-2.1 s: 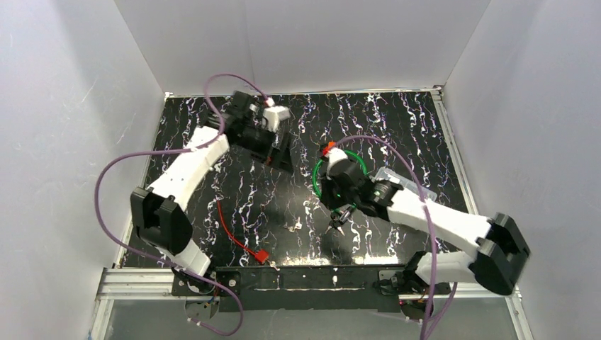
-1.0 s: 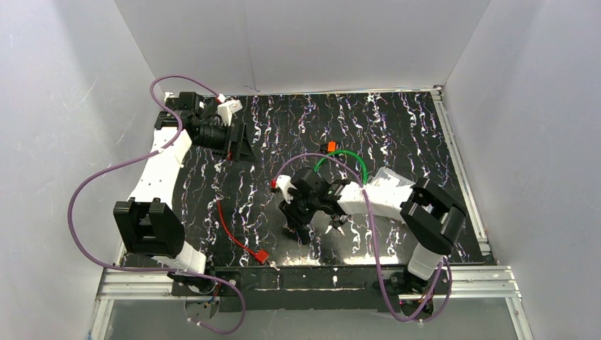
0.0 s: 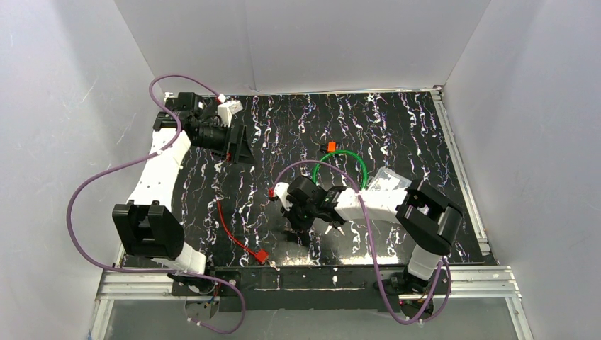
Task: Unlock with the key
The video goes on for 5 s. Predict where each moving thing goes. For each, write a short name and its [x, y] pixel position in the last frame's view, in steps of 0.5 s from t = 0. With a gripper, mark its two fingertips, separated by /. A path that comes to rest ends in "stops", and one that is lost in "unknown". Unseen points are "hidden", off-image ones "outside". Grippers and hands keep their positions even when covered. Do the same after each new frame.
small silver keys: hidden hidden hidden hidden [277, 186] [279, 186] [284, 187] [287, 188] [288, 190] [289, 192] [292, 195]
left gripper: [255, 164]/[246, 131] [258, 183]/[249, 154] [271, 215]/[271, 187] [282, 212]/[281, 190] [290, 197]/[284, 184] [292, 196]/[285, 183] [293, 200]/[287, 183] [293, 200]/[289, 185] [294, 198]/[289, 188] [294, 196]/[290, 191] [292, 197]/[289, 193]
right gripper: [295, 231]/[300, 233] [295, 217]/[300, 219] [289, 194]/[291, 197] [284, 186]/[285, 189] [280, 183]/[282, 186] [281, 182]/[282, 185] [285, 182]/[286, 186] [287, 183]/[288, 186] [287, 183]/[288, 187] [288, 184]/[289, 188] [293, 185]/[291, 191]

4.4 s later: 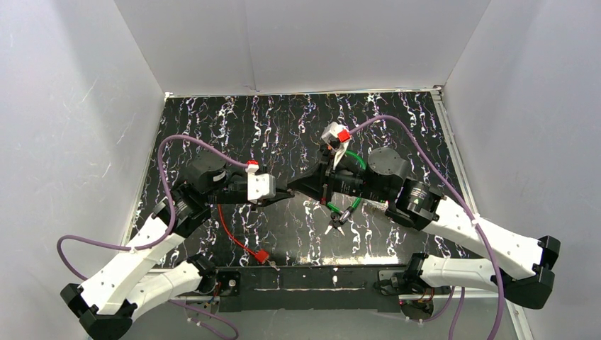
small silver keys: [288, 192] [291, 195] [294, 198] [293, 202] [284, 195] [285, 193] [288, 188] [292, 183] [308, 181] [345, 203] [363, 211]
left gripper: [294, 195]/[290, 191] [292, 197]/[289, 193] [291, 198]/[289, 195] [287, 198]/[287, 195] [276, 190]/[276, 186] [279, 187]/[279, 183] [282, 183]/[282, 178] [281, 179]/[285, 170] [281, 185]/[291, 164] [285, 222]/[307, 176] [307, 210]/[325, 179]
right gripper: [287, 184]/[288, 188] [292, 185]/[291, 191] [297, 185]/[293, 194] [301, 185]/[295, 197] [303, 182]/[302, 187] [289, 183]/[289, 188] [287, 187]/[287, 191] [291, 184]/[292, 188] [309, 183]/[309, 187] [346, 199]/[346, 203] [364, 206]/[364, 210]

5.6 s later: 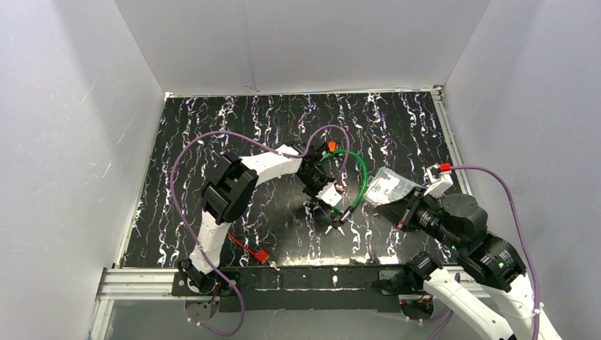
green cable lock: [340, 185] [319, 167] [299, 148] [283, 137] [275, 138] [268, 139] [263, 139] stops
small silver keys: [375, 212] [370, 209] [366, 205] [355, 198] [333, 186] [311, 175] [306, 165] [303, 162] stops
left gripper: [324, 197]/[331, 185] [312, 186]/[316, 175] [299, 175]/[302, 166] [291, 167]/[292, 158] [289, 163]/[290, 154] [286, 159]/[287, 150] [285, 160]/[285, 151] stops
right gripper: [376, 208]/[377, 211] [372, 204]/[372, 208] [368, 201]/[368, 205] [356, 195]/[356, 198] [334, 184]/[334, 188] [312, 173]/[312, 177] [306, 164]/[306, 168] [303, 164]/[303, 168] stops

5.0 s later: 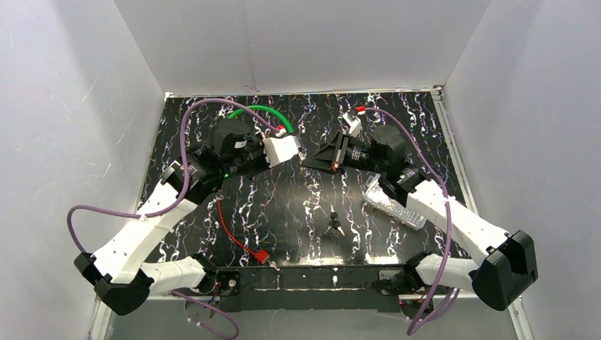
green cable lock: [258, 138] [255, 137] [254, 137] [250, 134] [252, 137] [255, 141] [270, 150] stops
small silver keys: [301, 159] [300, 158] [300, 158] [299, 164] [300, 164] [302, 163] [307, 189] [310, 200] stops
left gripper: [282, 162]/[283, 153] [281, 161]/[282, 152] [281, 161]/[282, 152] [280, 162]/[278, 155] [277, 167]/[275, 159] [275, 171]/[272, 164] [278, 183]/[276, 175] [281, 190]/[280, 182] [281, 189]/[280, 181] [280, 186]/[279, 178] [281, 183]/[280, 176]

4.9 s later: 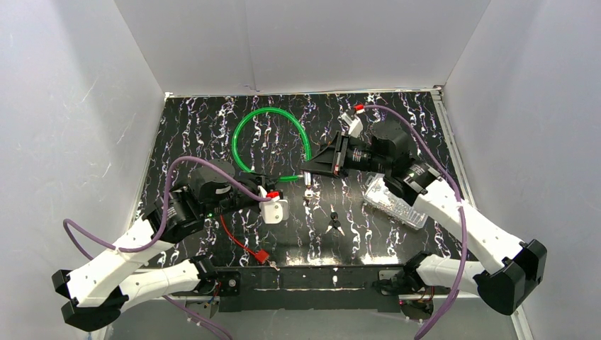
green cable lock: [271, 147] [272, 172] [272, 197] [271, 208] [269, 211] [267, 212] stops
small silver keys: [308, 194] [314, 199] [320, 204] [321, 205] [318, 205] [316, 206] [316, 204] stops
left gripper: [280, 183]/[278, 176] [286, 184]/[287, 176] [292, 184]/[295, 176] [294, 187]/[298, 179] [293, 192]/[297, 184] stops
right gripper: [302, 166]/[303, 170] [305, 180]/[306, 183] [307, 193]/[310, 197] [305, 197]/[308, 201] [299, 196]/[303, 201] [295, 194]/[299, 199] [319, 190]/[316, 201] [326, 190]/[323, 198] [323, 190]/[320, 197] [321, 193]/[319, 199] [316, 195]/[316, 199]

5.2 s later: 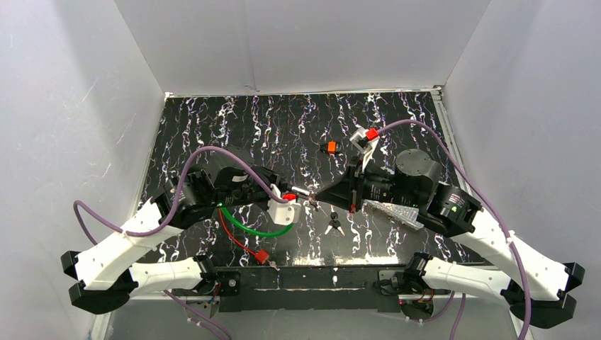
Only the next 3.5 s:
green cable lock: [264, 208] [260, 202] [258, 186] [256, 173] [257, 174] [264, 177] [272, 175] [274, 179]
small silver keys: [314, 200] [307, 194] [306, 188] [307, 183] [310, 184] [318, 193] [325, 177] [325, 155]
left gripper: [289, 192]/[293, 184] [284, 186]/[287, 178] [283, 178]/[282, 159] [284, 173]/[279, 142] [285, 174]/[282, 142] [290, 179]/[293, 149] [291, 166]/[295, 139] [291, 154]/[293, 133]
right gripper: [315, 194]/[315, 198] [309, 189]/[309, 193] [309, 182]/[309, 186] [309, 176]/[309, 180] [309, 173]/[309, 179] [313, 163]/[312, 176] [330, 149]/[327, 162] [341, 152]/[337, 168]

